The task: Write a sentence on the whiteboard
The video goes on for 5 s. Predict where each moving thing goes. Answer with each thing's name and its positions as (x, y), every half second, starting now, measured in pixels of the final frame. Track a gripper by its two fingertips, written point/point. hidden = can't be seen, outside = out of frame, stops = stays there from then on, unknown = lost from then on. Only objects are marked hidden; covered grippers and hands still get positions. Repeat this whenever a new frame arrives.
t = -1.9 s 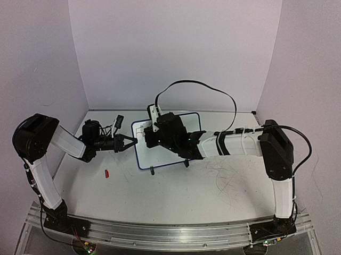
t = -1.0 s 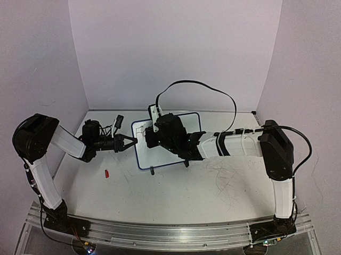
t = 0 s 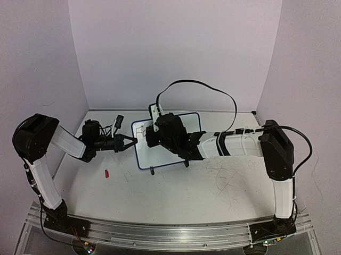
red marker: hidden hidden hidden hidden (151, 131) (152, 132) (152, 132) (152, 133) (161, 114) (153, 126) (154, 126)
right gripper: (147, 133)/(150, 133) (148, 131)/(151, 131) (149, 129)/(151, 129) (150, 130)/(152, 130) (151, 131)/(153, 131) (151, 132)/(154, 132) (151, 132)/(154, 132) (151, 132)/(154, 132) (160, 113)/(163, 113) (152, 126)/(155, 125) (154, 125)/(156, 125)

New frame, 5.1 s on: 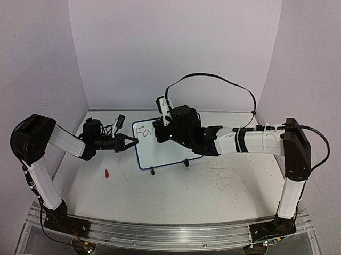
right gripper: (154, 125)/(157, 125) (154, 125)/(157, 125) (153, 125)/(155, 125) (153, 125)/(156, 125) (153, 125)/(155, 125) (153, 126)/(156, 126) (154, 128)/(157, 128) (154, 128)/(157, 128) (154, 128)/(157, 128) (154, 130)/(157, 130) (154, 132)/(157, 132)

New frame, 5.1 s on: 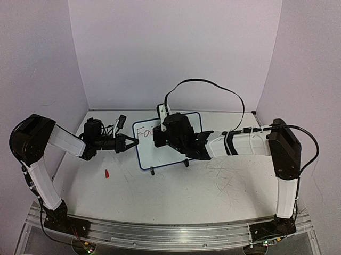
red marker: (155, 133) (155, 134) (159, 125) (158, 124) (158, 125) (158, 128) (159, 131) (159, 132) (162, 125) stops
right gripper: (154, 133)/(157, 133) (155, 133)/(157, 133) (159, 125)/(161, 125) (158, 123)/(161, 123) (158, 125)/(160, 125) (158, 128)/(160, 128) (158, 131)/(161, 131) (159, 132)/(161, 132) (161, 124)/(164, 124) stops

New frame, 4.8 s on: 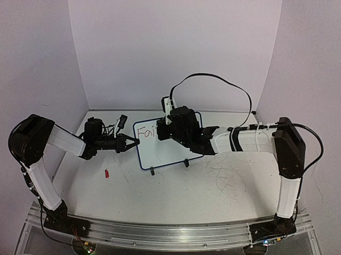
red marker: (158, 126) (163, 127) (165, 125) (165, 122) (165, 121) (165, 121) (165, 125) (165, 128) (165, 132) (164, 130) (163, 128)
right gripper: (158, 125)/(160, 125) (162, 126)/(165, 126) (164, 125)/(167, 125) (164, 121)/(167, 121) (164, 121)/(167, 121) (164, 121)/(167, 121) (164, 124)/(167, 124) (164, 128)/(167, 128) (164, 131)/(167, 131) (163, 129)/(166, 129) (163, 128)/(165, 128)

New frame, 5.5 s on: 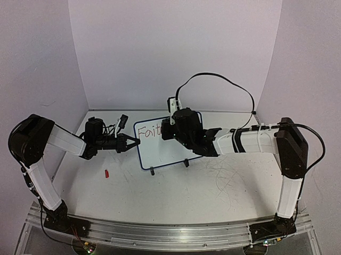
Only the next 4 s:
red marker: (163, 126) (164, 126) (166, 127) (168, 130) (174, 129) (182, 119) (181, 129) (175, 127) (174, 126)
left gripper: (140, 140)/(140, 142) (140, 140)/(140, 142) (140, 140)/(140, 142) (140, 140)/(140, 142) (140, 140)/(140, 142) (140, 141)/(140, 143) (137, 135)/(137, 137) (138, 141)/(138, 144) (140, 149)/(140, 151)
right gripper: (162, 126)/(165, 126) (164, 126)/(166, 126) (165, 127)/(168, 127) (167, 130)/(170, 130) (173, 129)/(176, 129) (181, 118)/(184, 117) (180, 128)/(182, 128) (174, 126)/(177, 126) (173, 126)/(176, 125)

